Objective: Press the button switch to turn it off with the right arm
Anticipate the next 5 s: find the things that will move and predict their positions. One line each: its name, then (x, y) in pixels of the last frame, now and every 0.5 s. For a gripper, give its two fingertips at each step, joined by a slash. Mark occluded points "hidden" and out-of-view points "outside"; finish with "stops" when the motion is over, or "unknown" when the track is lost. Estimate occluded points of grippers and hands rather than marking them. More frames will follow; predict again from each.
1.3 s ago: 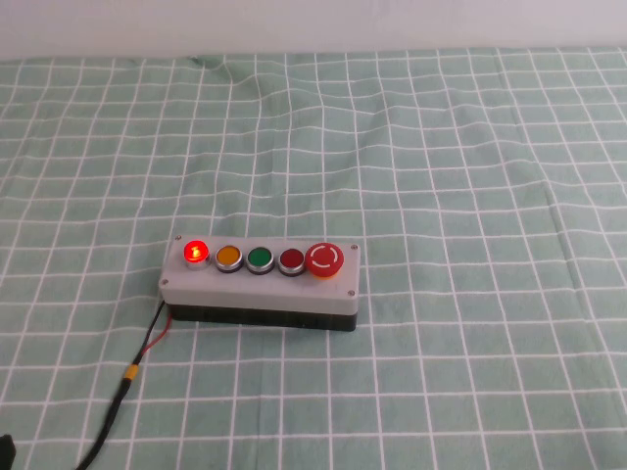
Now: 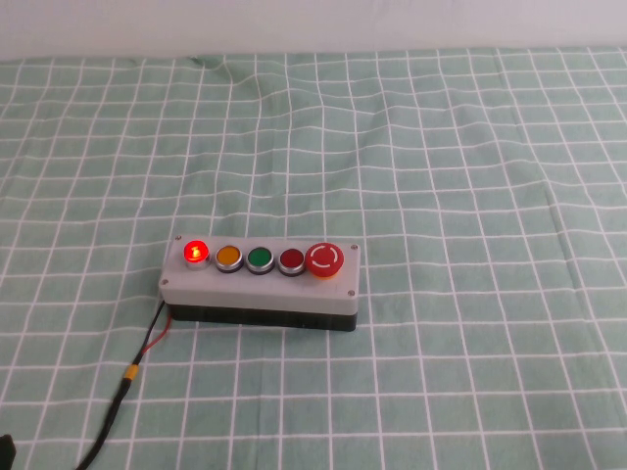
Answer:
robot's right gripper: outside outside outside outside outside outside (329, 94)/(329, 94) (188, 172)/(188, 172) (191, 253)/(191, 253) (172, 162)/(172, 161) (185, 98)/(185, 98)

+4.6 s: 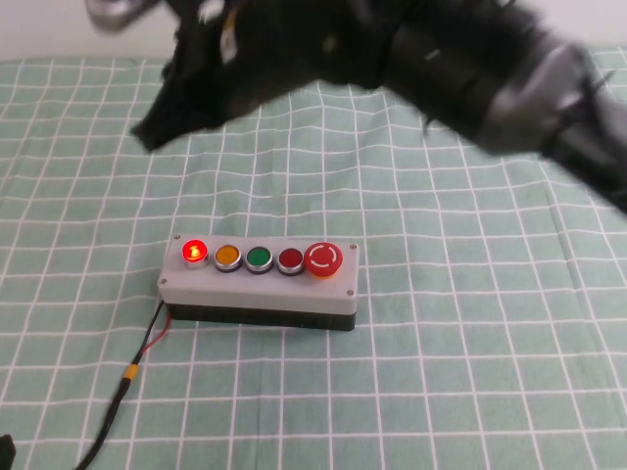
robot's right gripper: (173, 102)/(173, 102) (185, 132)/(185, 132) (188, 242)/(188, 242) (196, 153)/(196, 153) (346, 4)/(346, 4) (543, 244)/(543, 244) outside outside outside outside outside

